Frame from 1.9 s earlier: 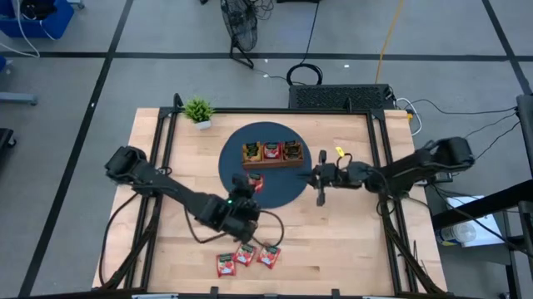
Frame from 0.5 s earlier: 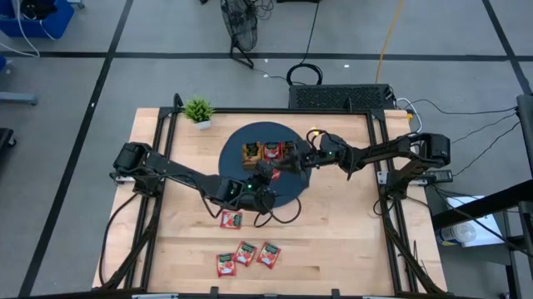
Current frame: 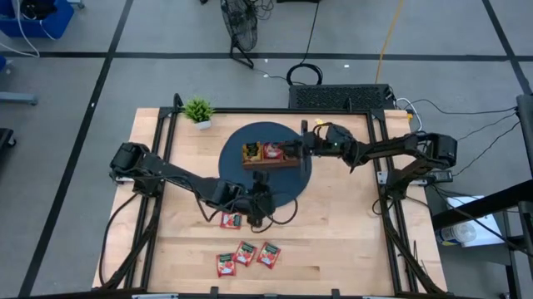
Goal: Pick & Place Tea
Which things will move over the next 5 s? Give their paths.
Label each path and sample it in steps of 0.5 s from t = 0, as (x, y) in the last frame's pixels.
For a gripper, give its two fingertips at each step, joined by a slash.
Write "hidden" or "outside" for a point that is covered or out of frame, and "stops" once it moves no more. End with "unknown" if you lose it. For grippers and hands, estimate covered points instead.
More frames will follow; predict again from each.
robot's left gripper: (276, 189)/(275, 195) (265, 199)/(262, 206) (247, 182)/(245, 189) stops
robot's right gripper: (278, 147)/(278, 147) (271, 147)/(271, 147) (269, 148)/(269, 148) (269, 143)/(269, 142) (266, 145)/(268, 138) (260, 151)/(260, 146) (263, 173)/(263, 168) (264, 175)/(264, 171) (266, 172)/(266, 169) (272, 160)/(272, 160) (269, 159)/(269, 159)

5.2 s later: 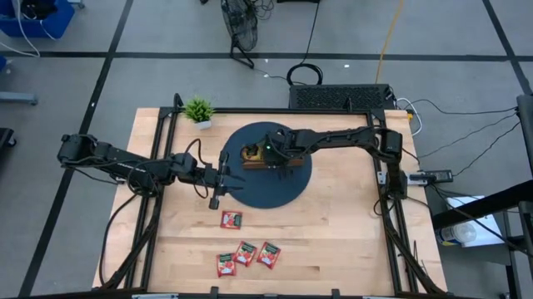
red tea packet: (268, 255) (268, 255) (268, 255) (268, 255) (268, 255) (268, 255) (268, 254) (270, 250) (276, 242) stops
robot's right gripper: (273, 160)/(273, 160) (272, 160)/(272, 160) (273, 162)/(273, 162) (272, 156)/(272, 156) (267, 154)/(267, 154) (281, 227)/(281, 227) (280, 272)/(280, 272) (268, 251)/(268, 251) (277, 240)/(277, 240) (272, 253)/(271, 240) (275, 256)/(275, 244)

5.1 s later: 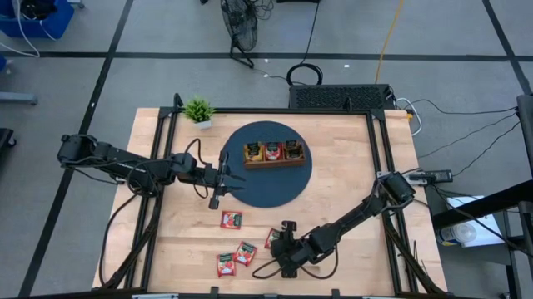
red tea packet: (276, 241) (273, 243) (278, 228) (282, 176) (254, 182) (254, 162) (255, 160) (255, 164) (255, 164) (255, 156) (265, 150)
robot's left gripper: (247, 182)/(246, 189) (247, 182)/(246, 189) (247, 182)/(246, 189) (246, 178)/(245, 186) (248, 165)/(248, 171) (248, 148)/(250, 153) (249, 153)/(251, 158) (248, 152)/(250, 157) (254, 156)/(255, 161) (253, 149)/(253, 149) (260, 147)/(260, 147)
robot's right gripper: (275, 256)/(275, 244) (282, 249)/(282, 244) (283, 232)/(283, 231) (285, 180)/(286, 180) (257, 188)/(257, 187) (260, 161)/(260, 161) (258, 160)/(258, 160) (260, 163)/(260, 163) (259, 164)/(259, 164) (266, 170)/(267, 169) (294, 186)/(294, 184)

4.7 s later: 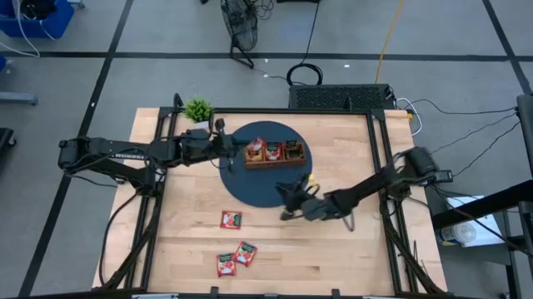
red tea packet: (255, 147) (272, 152) stops
robot's left gripper: (251, 143)/(251, 143) (269, 151)/(270, 151) (274, 147)/(274, 147) (275, 152)/(275, 152) (272, 143)/(272, 147) (264, 145)/(266, 152) (229, 199)/(231, 206) (222, 218)/(226, 220) (220, 218)/(224, 221) (227, 222)/(231, 224) (231, 224)/(234, 228)
robot's right gripper: (273, 184)/(274, 182) (309, 173)/(309, 172) (321, 170)/(321, 169) (321, 172)/(321, 171) stops

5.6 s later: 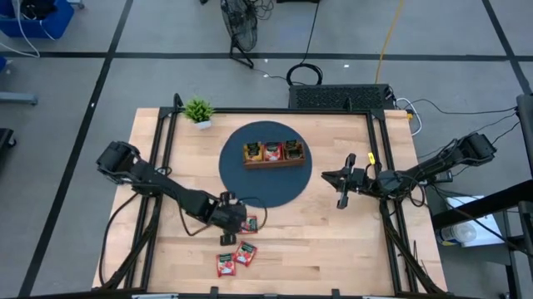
red tea packet: (247, 224) (249, 223) (251, 223) (259, 209) (268, 191) (277, 180) (289, 196) (292, 203) (290, 204) (288, 205) (288, 199)
robot's left gripper: (241, 217)/(241, 224) (245, 223)/(245, 230) (249, 226)/(249, 226) (269, 191)/(269, 191) (271, 178)/(271, 178) (272, 176)/(272, 177) (273, 185)/(274, 188) (293, 199)/(292, 203) (294, 197)/(293, 208) (295, 197)/(295, 203) (294, 190)/(294, 190)
robot's right gripper: (321, 175)/(321, 174) (320, 175)/(321, 174) (321, 175)/(321, 174) (306, 181)/(307, 178) (277, 184)/(278, 177) (273, 183)/(273, 182) (297, 192)/(297, 192) (303, 207)/(303, 207) (294, 205)/(294, 205) (293, 206)/(293, 206) (294, 201)/(294, 200)

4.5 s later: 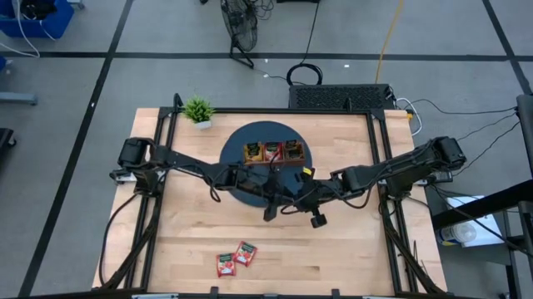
red tea packet: (288, 205) (288, 199) (268, 155) (273, 155) (276, 154) (275, 154) (274, 154) (273, 154) (273, 154) hidden hidden
robot's left gripper: (295, 197)/(295, 203) (294, 190)/(294, 190) (271, 147)/(271, 147) (279, 151)/(279, 151) (278, 150)/(278, 152) (278, 146)/(280, 153) (272, 142)/(274, 151) (244, 143)/(245, 153) stops
robot's right gripper: (293, 206)/(293, 206) (294, 201)/(294, 200) (299, 198)/(299, 197) (297, 197)/(297, 197) (297, 197)/(297, 197) (297, 197)/(297, 197) (296, 183)/(297, 180) (281, 160)/(282, 153) (277, 163)/(277, 160) (274, 156)/(274, 156) (278, 155)/(278, 155)

